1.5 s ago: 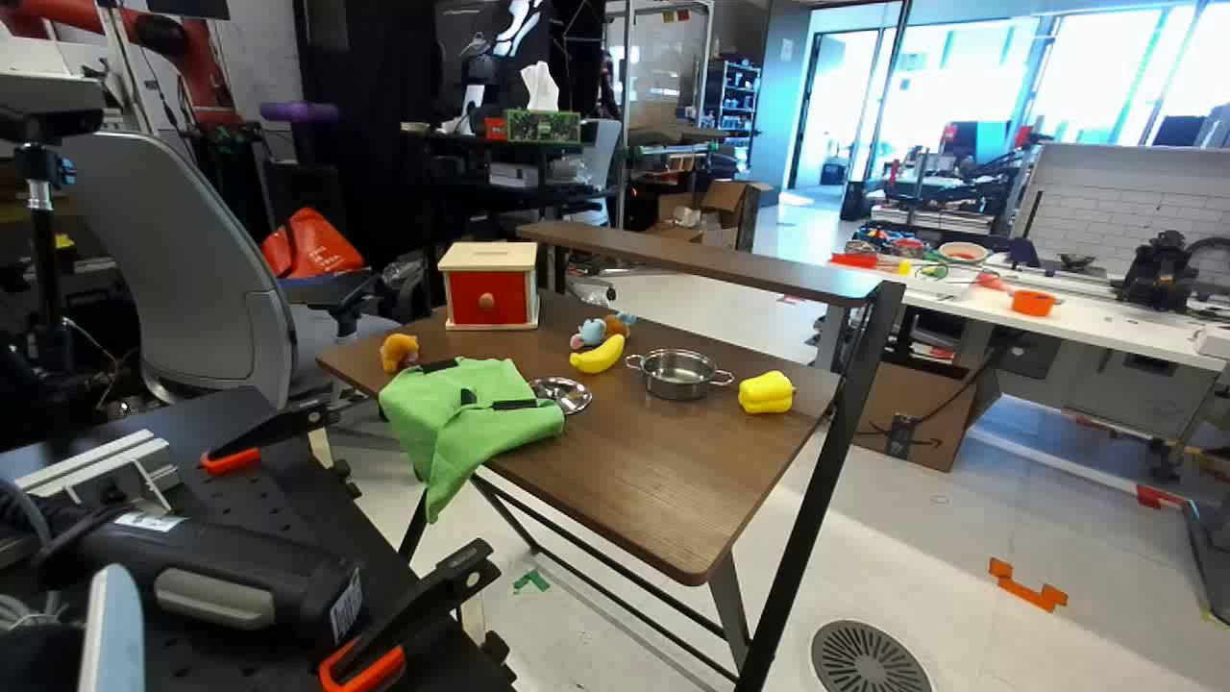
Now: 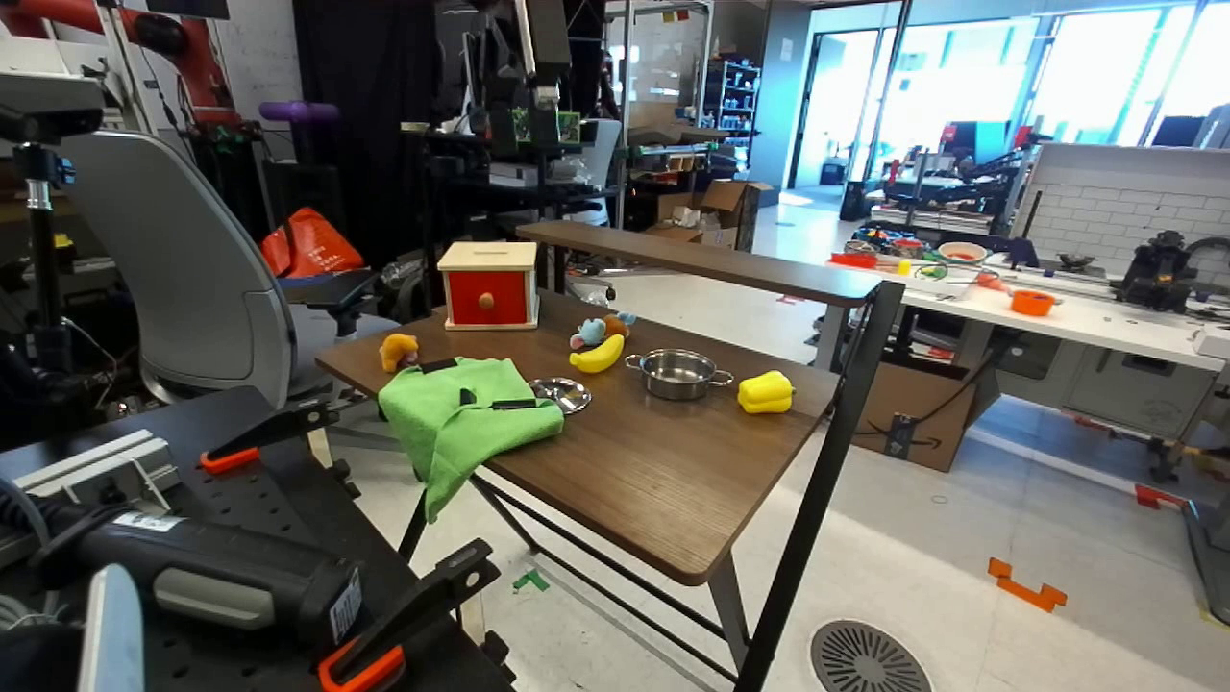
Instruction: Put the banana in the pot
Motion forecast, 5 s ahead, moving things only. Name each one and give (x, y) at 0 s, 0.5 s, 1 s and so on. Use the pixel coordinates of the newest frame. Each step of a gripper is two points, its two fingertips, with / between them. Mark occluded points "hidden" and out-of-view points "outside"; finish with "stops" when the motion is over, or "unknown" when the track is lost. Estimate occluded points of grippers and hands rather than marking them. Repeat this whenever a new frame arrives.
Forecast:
yellow toy banana: (600, 356) (600, 356) (600, 356) (600, 356) (600, 356) (602, 356) (606, 356) (613, 350) (624, 323) (654, 326) (671, 347)
gripper: (547, 142)/(509, 154) (563, 216)/(528, 215) (578, 265)/(546, 261) (580, 316)/(549, 309) (583, 340)/(551, 334) (585, 358)/(560, 353) (585, 366)/(577, 365) (591, 360)/(586, 360) (596, 331)/(591, 330) (629, 331)/(624, 328) (641, 356)/(637, 354)

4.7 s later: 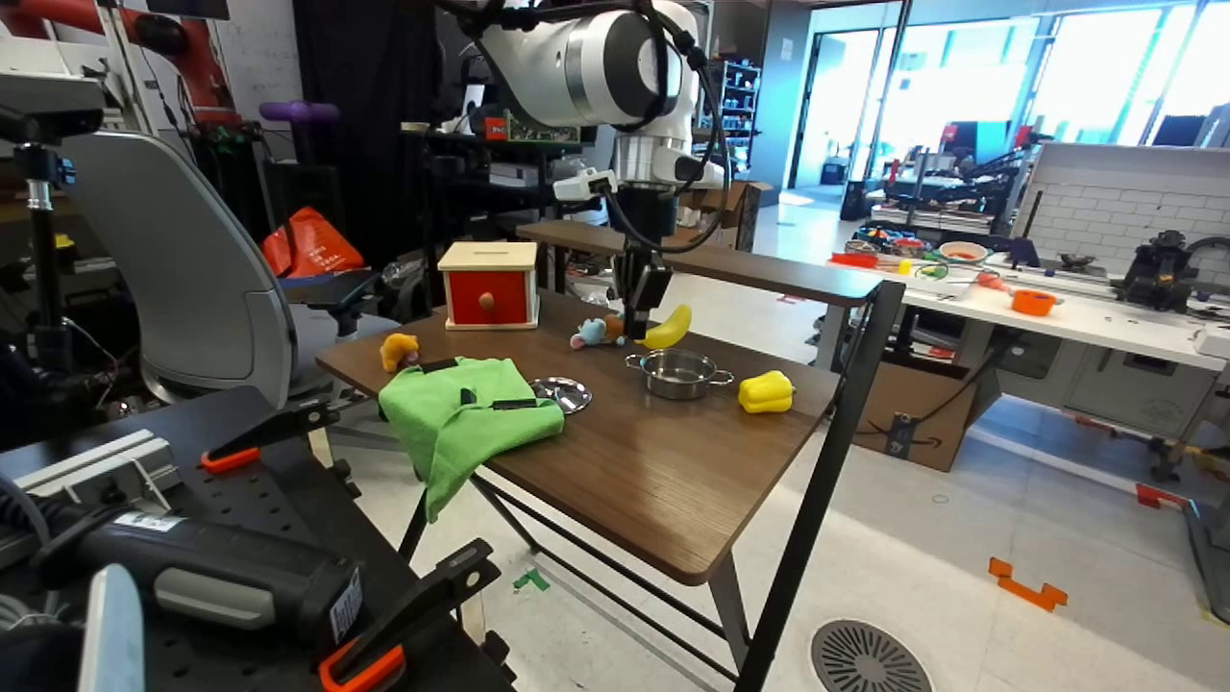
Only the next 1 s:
yellow toy banana: (667, 331) (672, 356) (676, 369)
gripper: (637, 340)/(633, 337) (641, 364)/(637, 361) (642, 375)/(630, 364)

